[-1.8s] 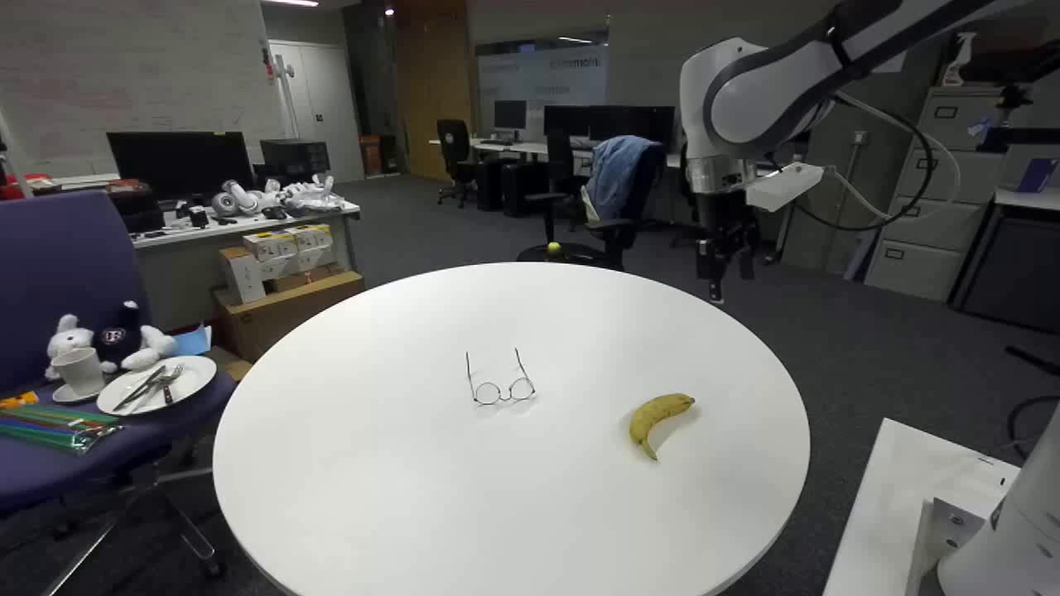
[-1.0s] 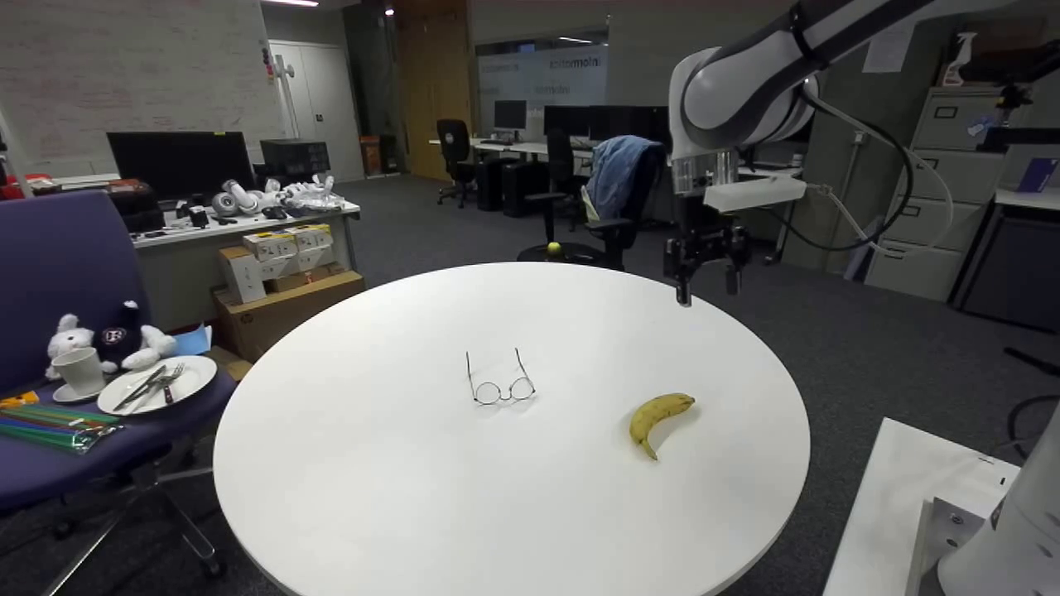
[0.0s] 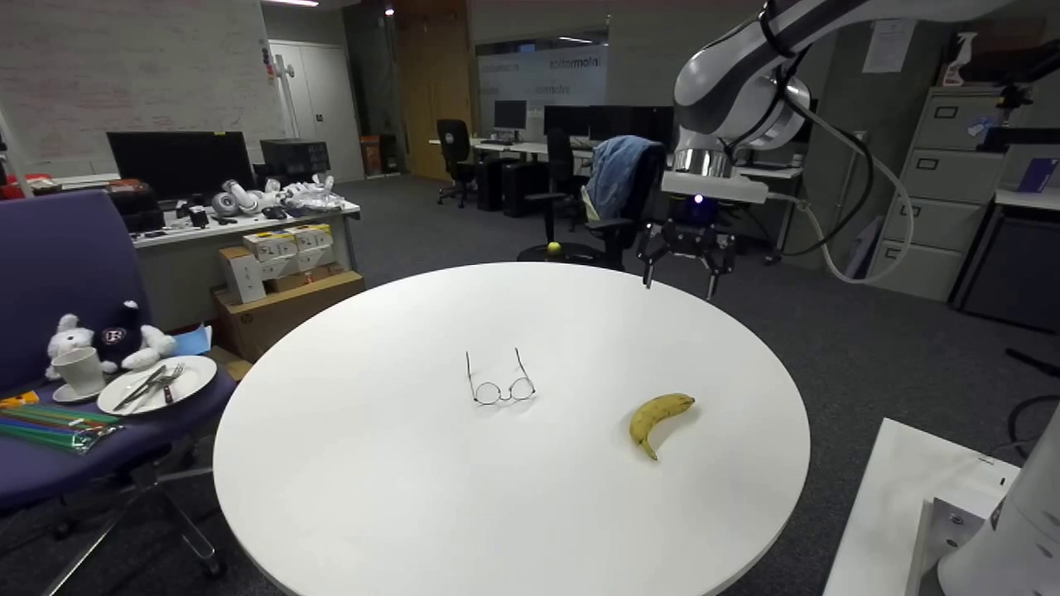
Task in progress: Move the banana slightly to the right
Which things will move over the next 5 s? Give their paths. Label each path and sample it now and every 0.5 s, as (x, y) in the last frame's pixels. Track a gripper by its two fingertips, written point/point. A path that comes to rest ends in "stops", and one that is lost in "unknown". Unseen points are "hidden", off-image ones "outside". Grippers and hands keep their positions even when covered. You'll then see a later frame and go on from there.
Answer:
gripper: (705, 299)/(650, 290) (688, 306)/(638, 293) (678, 355)/(633, 341) (684, 381)/(639, 368) (680, 393)/(636, 381) (668, 402)/(624, 390) (672, 408)/(628, 397) (683, 422)/(637, 413) (684, 424)/(638, 415) (670, 422)/(642, 417) (668, 422)/(644, 417)

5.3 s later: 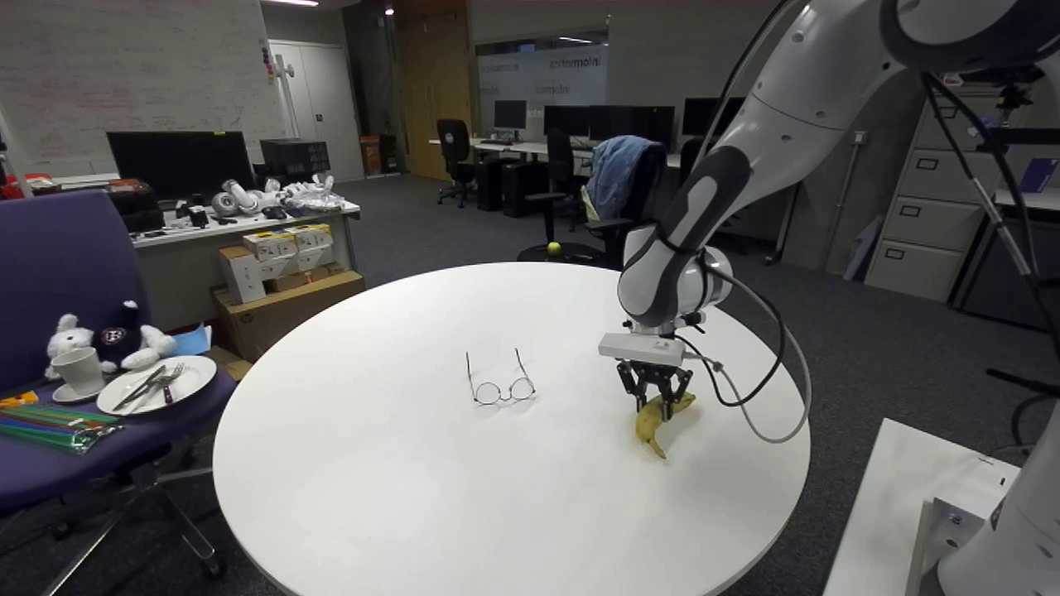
yellow banana: (661, 417) (646, 383) (621, 341) (615, 327) (608, 314) (604, 306) (605, 321) (605, 335) (605, 342) stops
gripper: (667, 420)/(643, 415) (655, 386)/(631, 379) (623, 348)/(604, 337) (598, 307)/(587, 295) (602, 309)/(595, 298) (603, 311)/(598, 300) (606, 328)/(601, 317) (603, 340)/(598, 329) (603, 349)/(598, 339) (605, 346)/(595, 328) (617, 305)/(595, 285)

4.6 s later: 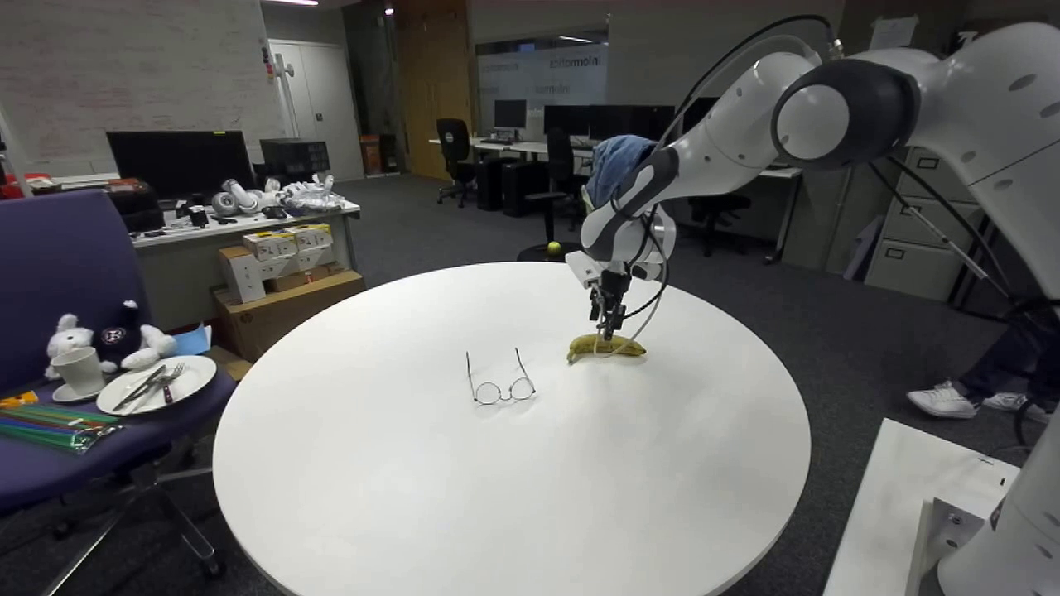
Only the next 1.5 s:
gripper: (606, 340)/(594, 321) (621, 298)/(596, 278) (644, 292)/(604, 276) (679, 311)/(629, 306)

